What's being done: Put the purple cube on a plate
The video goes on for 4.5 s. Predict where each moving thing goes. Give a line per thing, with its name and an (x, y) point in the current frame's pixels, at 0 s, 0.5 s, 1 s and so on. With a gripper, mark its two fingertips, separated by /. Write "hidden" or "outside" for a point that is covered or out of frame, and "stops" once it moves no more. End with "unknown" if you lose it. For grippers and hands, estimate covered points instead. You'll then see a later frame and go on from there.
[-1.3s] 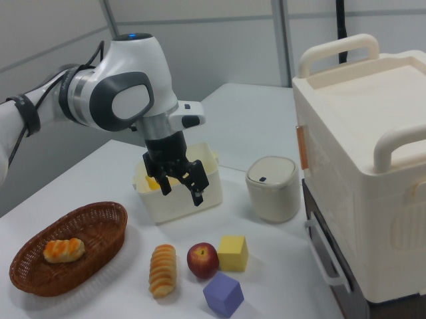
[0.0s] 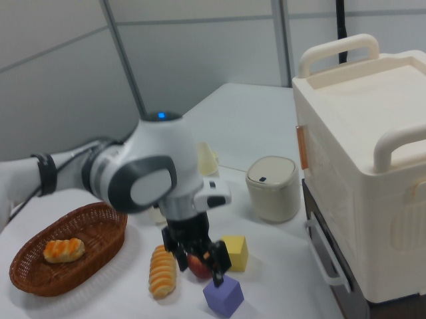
gripper: (218, 283)/(187, 269) (224, 310)/(193, 295) (229, 306)/(198, 293) (233, 293)/(209, 282) (249, 299)/(230, 290) outside outside outside (277, 276)/(245, 259) (210, 226)/(183, 215)

